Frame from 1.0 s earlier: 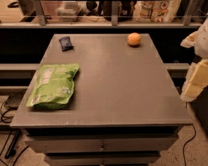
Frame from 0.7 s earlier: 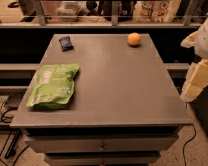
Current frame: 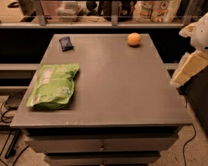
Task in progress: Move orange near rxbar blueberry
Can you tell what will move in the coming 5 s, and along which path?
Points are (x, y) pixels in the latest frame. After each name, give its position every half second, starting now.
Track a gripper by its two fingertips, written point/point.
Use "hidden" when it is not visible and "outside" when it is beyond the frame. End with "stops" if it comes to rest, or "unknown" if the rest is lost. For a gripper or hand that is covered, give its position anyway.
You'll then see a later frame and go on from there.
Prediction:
orange: (134, 39) (134, 39) (134, 39) (134, 39) (134, 39) (134, 39) (134, 39) (134, 39) (134, 39) (131, 38) (127, 35)
robot gripper with tan fingers: (174, 84)/(181, 33) (162, 69)/(175, 26) (152, 59)/(169, 25) (146, 54)/(163, 24) (142, 53)/(160, 26) (133, 50)/(151, 28) (128, 49)/(144, 29) (125, 49)/(140, 30) (124, 48)/(138, 32) (125, 44)/(129, 36) (121, 41)/(125, 32)

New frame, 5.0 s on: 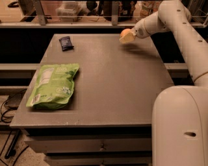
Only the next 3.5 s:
orange: (127, 35) (122, 30) (119, 29) (104, 34) (90, 39) (78, 43) (72, 44) (74, 46)
robot gripper with tan fingers: (121, 41)/(125, 32) (117, 37)/(121, 28) (114, 38)/(118, 28) (99, 42)/(103, 32) (86, 46)/(90, 36) (74, 50)/(78, 40) (67, 51)/(71, 41) (65, 53)/(76, 38)

